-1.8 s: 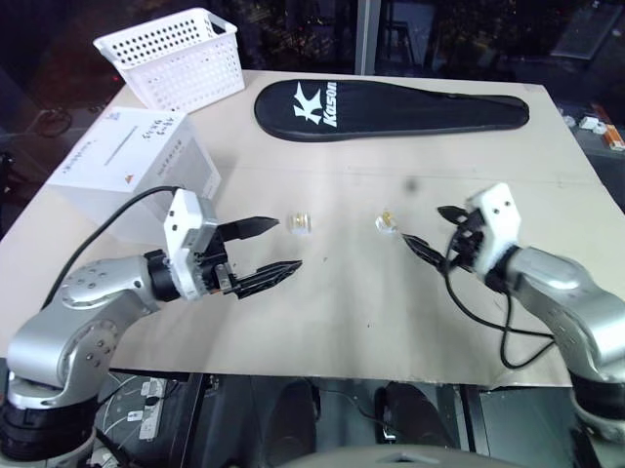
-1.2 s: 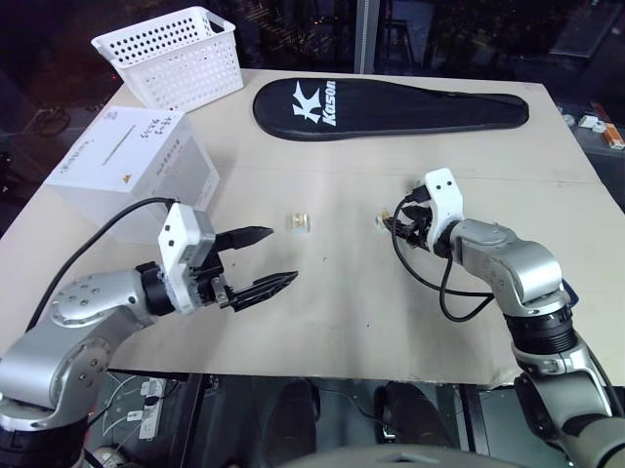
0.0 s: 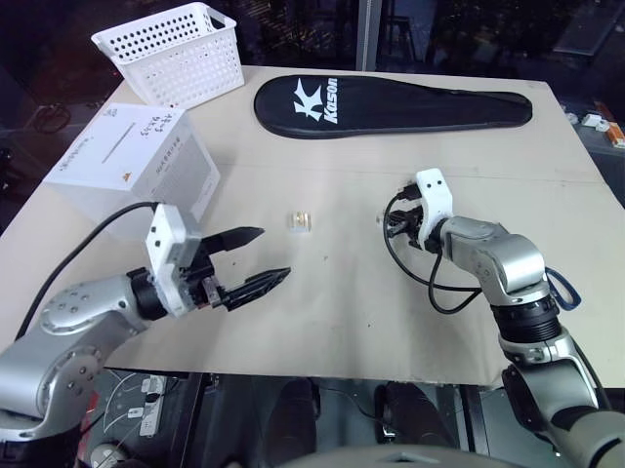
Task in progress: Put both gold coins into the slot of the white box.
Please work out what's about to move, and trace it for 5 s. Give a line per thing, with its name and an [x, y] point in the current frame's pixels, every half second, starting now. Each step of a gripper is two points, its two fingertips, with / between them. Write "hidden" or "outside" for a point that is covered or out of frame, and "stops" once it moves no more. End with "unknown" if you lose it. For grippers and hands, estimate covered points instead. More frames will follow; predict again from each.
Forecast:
gold coin: [386, 215] [369, 212] [350, 214] [348, 213] [346, 213] [332, 198] [225, 142] [101, 119] [104, 132] [106, 143] hidden
left gripper: [264, 230]/[291, 269] [299, 212]/[315, 239] [338, 202]/[341, 216] [340, 205]/[342, 216] [341, 208]/[343, 215] [327, 194]/[328, 198] [221, 138]/[222, 142] [100, 113]/[100, 118] [104, 127]/[104, 131] [109, 139]/[109, 143] [181, 118]/[178, 122]
right gripper: [389, 215]/[385, 218] [371, 211]/[367, 216] [350, 212]/[347, 217] [348, 212]/[343, 219] [345, 214]/[341, 221] [354, 202]/[344, 229] [369, 162]/[353, 223] [371, 127]/[356, 201] [372, 133]/[355, 206] [372, 138]/[353, 212] [380, 134]/[361, 207]

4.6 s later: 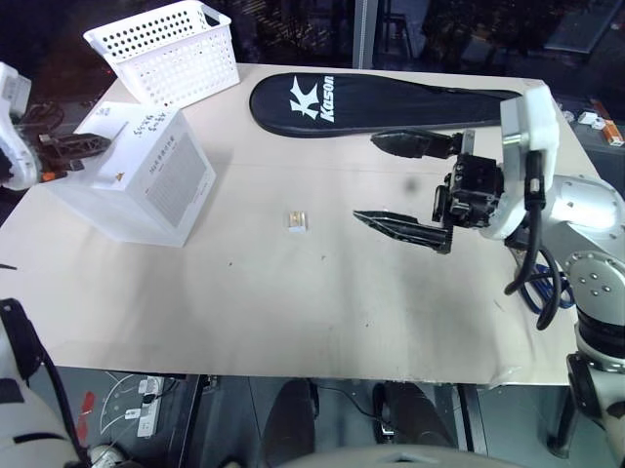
gold coin: [302, 218] [302, 218] [302, 218] [302, 218] [302, 218] [302, 218] hidden hidden hidden [218, 134] [138, 106]
left gripper: [110, 140]/[110, 144] [198, 112]/[195, 117] [268, 209]/[290, 214] [276, 212]/[295, 216] [285, 215]/[300, 218] [293, 216]/[302, 217] [296, 215]/[302, 215] [283, 201]/[288, 202] [251, 169]/[255, 171] [219, 136]/[221, 140] [135, 103]/[137, 107]
right gripper: [371, 137]/[353, 213] [382, 134]/[363, 206] [393, 150]/[372, 216] [397, 153]/[377, 218] [401, 155]/[382, 221] [403, 155]/[383, 220] [403, 154]/[383, 219] [402, 154]/[381, 220] [398, 155]/[378, 220] [393, 155]/[374, 220] [387, 152]/[366, 216]

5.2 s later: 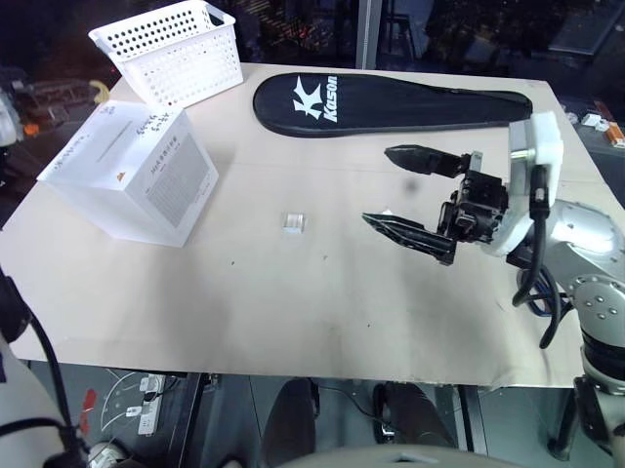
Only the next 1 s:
gold coin: [99, 93] [104, 135] [102, 139]
left gripper: [97, 90]/[98, 94] [106, 129]/[106, 133] [106, 139]/[106, 143]

